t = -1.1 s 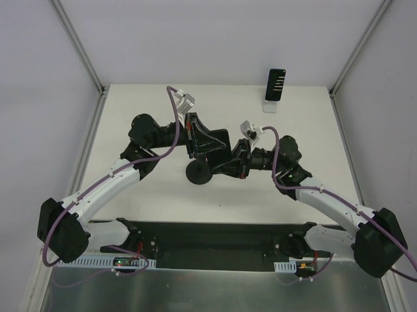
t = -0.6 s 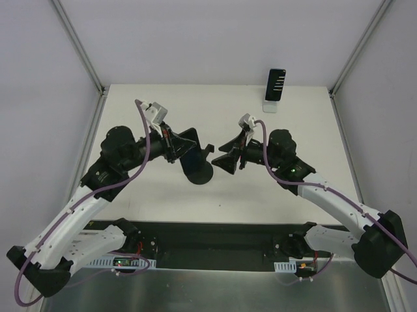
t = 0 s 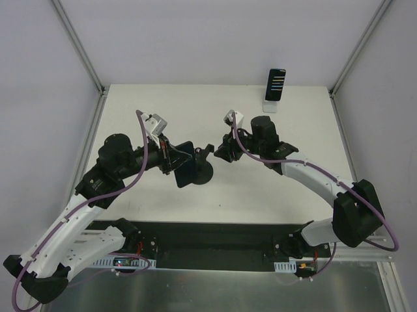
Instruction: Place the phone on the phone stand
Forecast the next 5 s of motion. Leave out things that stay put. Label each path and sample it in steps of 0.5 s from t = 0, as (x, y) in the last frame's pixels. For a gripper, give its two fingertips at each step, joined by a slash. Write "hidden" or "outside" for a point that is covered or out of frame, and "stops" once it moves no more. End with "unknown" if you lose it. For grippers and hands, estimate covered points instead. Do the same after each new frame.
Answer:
black phone: (186, 164) (189, 166) (205, 162) (216, 158) (222, 156) (215, 156) (208, 157) (208, 156) (207, 156) (203, 152) (196, 141)
black phone stand with round base: (201, 166) (201, 166) (200, 168) (200, 169) (201, 170) (201, 170) (202, 170) (202, 169) (203, 168) (202, 165) (192, 155)
robot's left gripper: (191, 154)/(192, 154) (195, 156)/(196, 156) (209, 153)/(209, 154) (230, 154)/(230, 155) (229, 153)/(229, 154) (224, 154)/(224, 155) (213, 149)/(213, 150) (220, 153)/(221, 154) (219, 152)/(219, 152) (203, 145)/(204, 145) (199, 134)/(200, 134)
robot's right gripper: (214, 154)/(218, 148) (209, 151)/(212, 147) (209, 149)/(209, 149) (208, 150)/(208, 150) (208, 151)/(208, 151) (209, 151)/(209, 151) (208, 151)/(208, 151) (209, 152)/(209, 152) (210, 152)/(210, 152) (212, 151)/(213, 151) (217, 153)/(236, 145)

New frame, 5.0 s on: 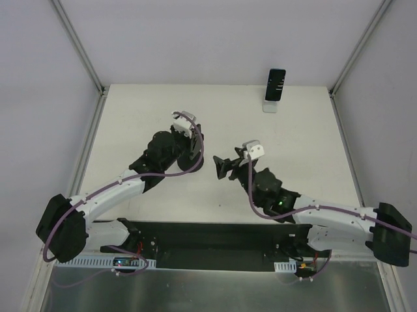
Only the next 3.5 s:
black phone: (196, 141) (196, 144) (195, 142) (195, 141) (195, 139) (234, 97) (251, 76) (254, 70)
black phone stand with round base: (192, 155) (192, 155) (192, 155) (192, 155) (193, 153) (229, 120) (245, 100) (247, 95)
robot's left gripper: (199, 134)/(200, 134) (187, 134)/(207, 144) (152, 139)/(175, 144) (152, 150)/(174, 155) (152, 150)/(174, 155) (154, 100)/(179, 99) (162, 84)/(185, 82) (162, 87)/(184, 85)
robot's right gripper: (215, 156)/(234, 148) (208, 160)/(223, 144) (190, 149)/(204, 133) (184, 146)/(201, 132) (183, 139)/(197, 129) (224, 95)/(241, 93) (246, 72)/(262, 73) (243, 70)/(261, 71)

